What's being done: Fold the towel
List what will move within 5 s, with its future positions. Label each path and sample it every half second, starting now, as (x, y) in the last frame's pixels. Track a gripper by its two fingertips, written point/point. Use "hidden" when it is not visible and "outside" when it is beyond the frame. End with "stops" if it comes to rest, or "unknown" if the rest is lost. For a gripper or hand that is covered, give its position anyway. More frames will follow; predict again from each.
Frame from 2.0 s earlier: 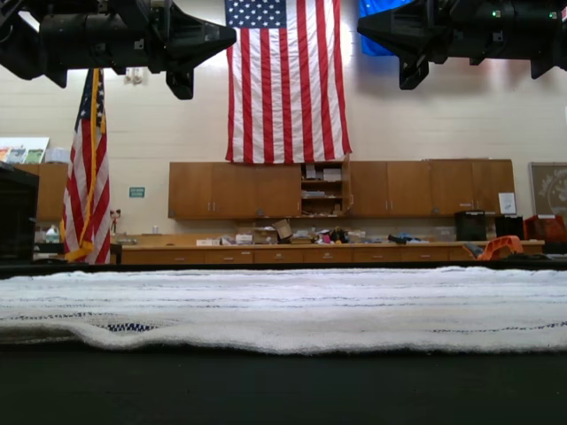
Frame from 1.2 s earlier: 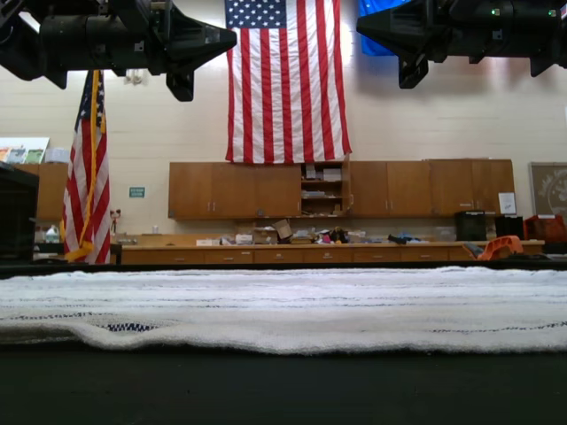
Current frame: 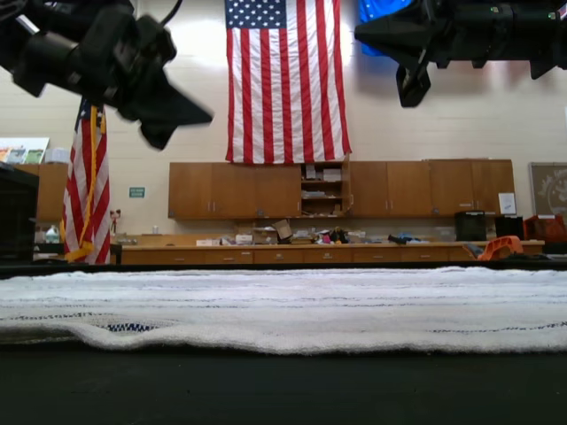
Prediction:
white towel with blue stripes: (288, 308) (288, 308) (288, 308) (288, 308) (288, 308) (288, 308) (287, 308) (284, 303) (282, 297) (283, 295) (288, 294)
left gripper: (213, 119)/(211, 115) (145, 187)/(142, 184) (90, 235)/(81, 232) (86, 256)/(65, 254) (81, 266)/(64, 264) (76, 273)/(67, 272) (83, 270)/(79, 269) (140, 231)/(135, 232) (212, 194)/(208, 195) (282, 183)/(278, 185) (354, 190)/(349, 193)
right gripper: (356, 30)/(354, 35) (360, 48)/(359, 54) (360, 48)/(359, 54) (360, 48)/(359, 54) (360, 48)/(359, 54) (360, 48)/(359, 54) (359, 48)/(358, 54) (358, 45)/(357, 51) (357, 30)/(356, 37) (358, 11)/(357, 17) outside

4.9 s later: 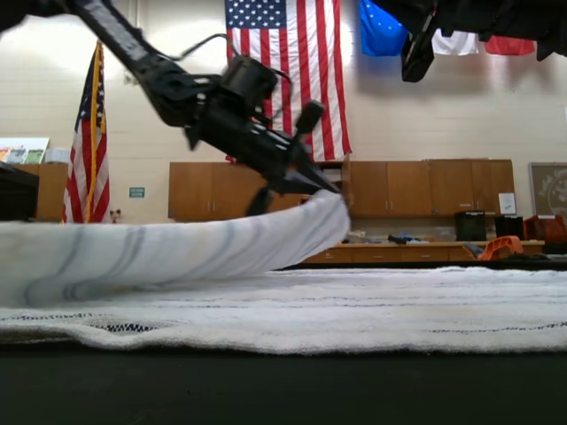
white towel with blue stripes: (283, 292) (304, 299) (308, 299) stops
left gripper: (340, 191)/(336, 194) (408, 184)/(403, 188) (418, 203)/(410, 208) (426, 178)/(404, 221) (351, 196)/(323, 218) (281, 185)/(271, 191) (243, 132)/(240, 136) (221, 143)/(218, 149) (222, 144)/(218, 150) (224, 142)/(220, 148) (225, 140)/(221, 146)
right gripper: outside outside outside outside (382, 89)/(384, 94) (393, 151)/(397, 157) (414, 200)/(418, 205) (415, 221)/(439, 234) (439, 237)/(456, 243) (442, 239)/(454, 243) (445, 241)/(451, 243)

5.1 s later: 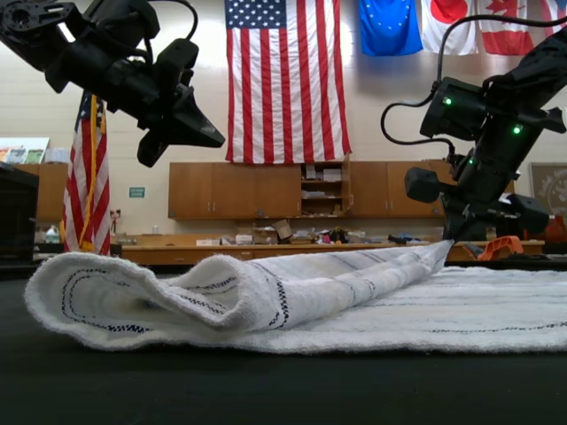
white towel with blue stripes: (311, 301) (359, 290) (388, 284) (393, 283) (398, 283) stops
left gripper: (225, 140)/(221, 146) (224, 140)/(221, 146) (222, 143)/(219, 150) (222, 143)/(219, 150) (222, 143)/(219, 150) (221, 147)/(216, 153) (222, 151)/(217, 157) (224, 159)/(219, 165) stops
right gripper: (446, 242)/(451, 243) (455, 220)/(460, 222) (486, 236)/(492, 236) (485, 242)/(497, 242) (483, 248)/(503, 247) (447, 234)/(465, 239) (404, 216)/(418, 226) (375, 224)/(385, 235) (350, 249)/(357, 255) (349, 263)/(355, 267) (349, 263)/(356, 268)

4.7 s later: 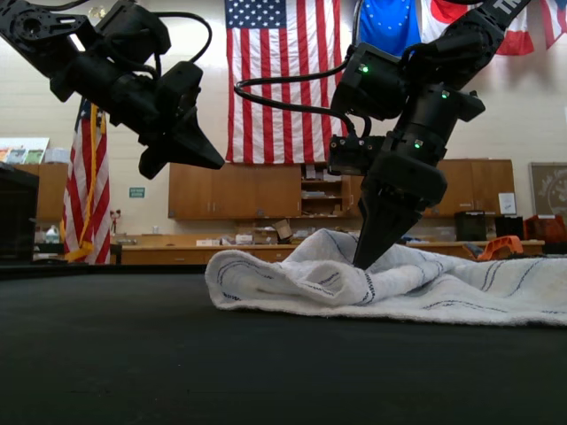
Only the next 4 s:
right gripper: (354, 266)/(361, 270) (346, 262)/(352, 266) (345, 263)/(350, 267) (348, 272)/(354, 276) (340, 263)/(345, 267) (340, 258)/(346, 263) (343, 256)/(350, 260) (347, 253)/(354, 257) (354, 261)/(361, 266)

